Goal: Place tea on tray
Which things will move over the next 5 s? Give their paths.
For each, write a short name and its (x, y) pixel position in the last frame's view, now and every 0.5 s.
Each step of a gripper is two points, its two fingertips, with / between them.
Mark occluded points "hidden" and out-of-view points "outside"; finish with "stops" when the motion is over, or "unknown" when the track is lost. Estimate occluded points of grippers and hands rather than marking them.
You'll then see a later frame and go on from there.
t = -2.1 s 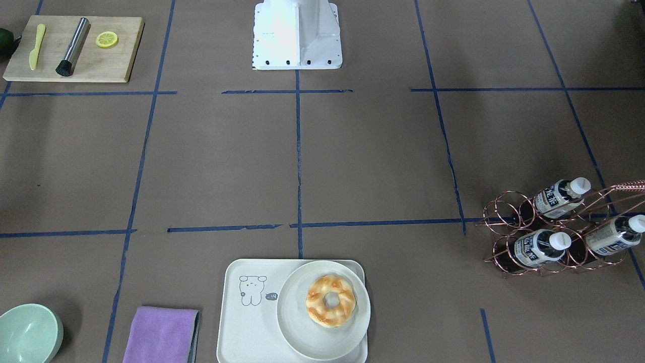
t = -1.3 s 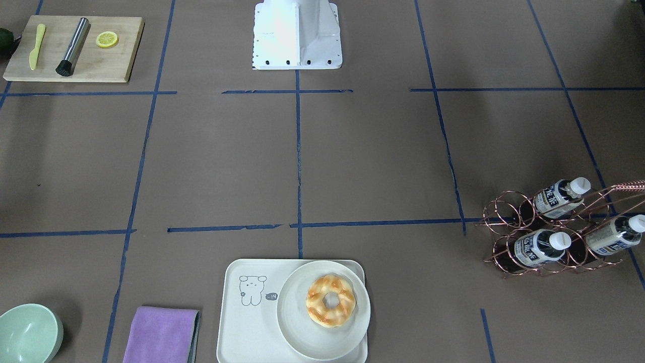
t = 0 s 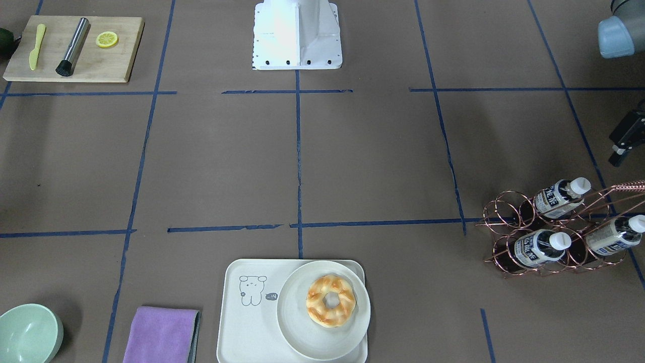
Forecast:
tea bottle with white cap: (551, 201) (551, 201) (551, 201) (551, 201) (551, 201) (555, 200) (564, 198) (577, 193) (539, 182) (500, 172) (461, 161)
robot's left gripper: outside/(619, 164) (613, 180)/(575, 182) (598, 186)/(566, 189) (590, 189)/(564, 191) (583, 191)/(569, 192) (586, 189)/(571, 190) (602, 188)/(586, 189) (619, 180)/(604, 180) (636, 156)/(620, 156) (620, 131)/(603, 130) (505, 140)/(487, 139)

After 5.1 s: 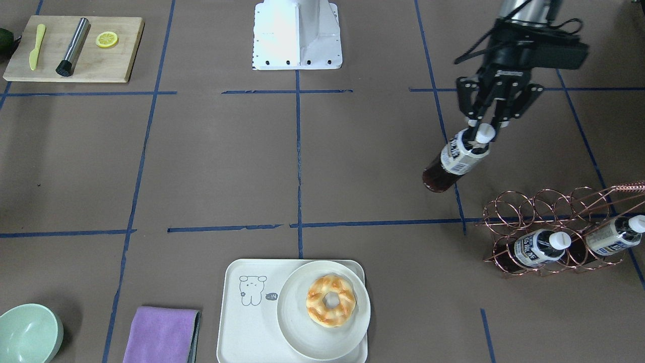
tea bottle with white cap: (457, 160) (374, 156) (346, 156) (325, 157) (304, 157) stops
robot's left gripper: (491, 140)/(474, 140) (386, 136)/(370, 136) (321, 145)/(305, 146) (308, 141)/(293, 142) (313, 137)/(285, 138) (333, 119)/(290, 116) (417, 124)/(376, 124) (530, 129)/(485, 129) outside/(630, 124) outside outside

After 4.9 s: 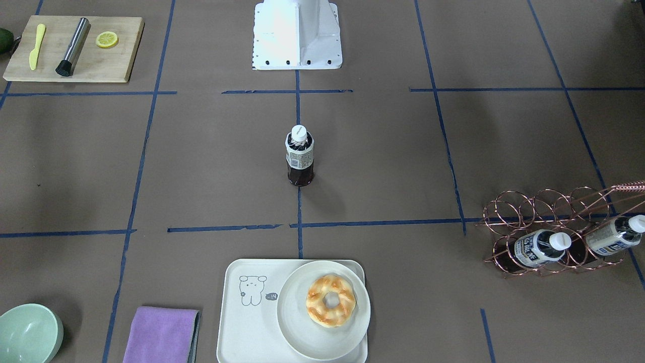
robot's right gripper: outside (4, 138)/outside (59, 133)/(10, 149) (120, 127)/(73, 144) (179, 129)/(132, 143) (226, 130)/(179, 142) (265, 132)/(219, 142) (287, 126)/(241, 134) (305, 131)/(259, 138) (314, 132)/(270, 139) (320, 137)/(279, 142)

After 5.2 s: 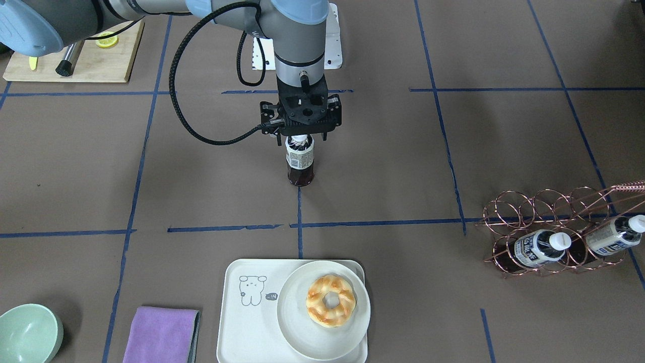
robot's right gripper: (322, 139)/(281, 144) (320, 140)/(281, 145) (318, 140)/(280, 144) (319, 138)/(281, 143) (314, 140)/(286, 143) (313, 137)/(285, 140) stops

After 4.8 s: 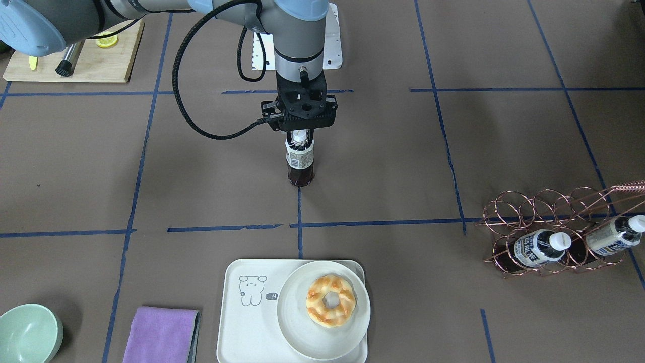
tea bottle with white cap: (299, 157) (300, 160) (300, 162) (299, 165) (298, 168) (288, 181) (278, 195) (264, 224) (247, 267) (243, 286) (247, 288)
robot's right gripper: (310, 137)/(290, 140) (308, 137)/(293, 139) (309, 138)/(293, 140) (309, 139)/(293, 141) (305, 145)/(288, 146) (302, 147)/(285, 149) (289, 161)/(271, 163) (270, 209)/(250, 211) (242, 261)/(221, 263) (234, 281)/(214, 283) (245, 280)/(226, 282)

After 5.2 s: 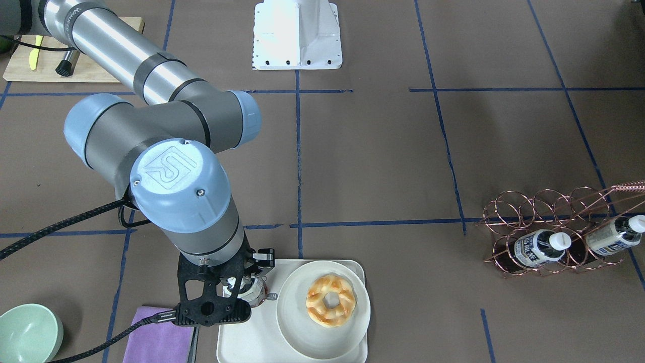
robot's right gripper: (247, 280)/(228, 281) (259, 277)/(218, 281) (270, 273)/(211, 281) (176, 263)/(115, 276) (36, 224)/outside outside outside outside stops

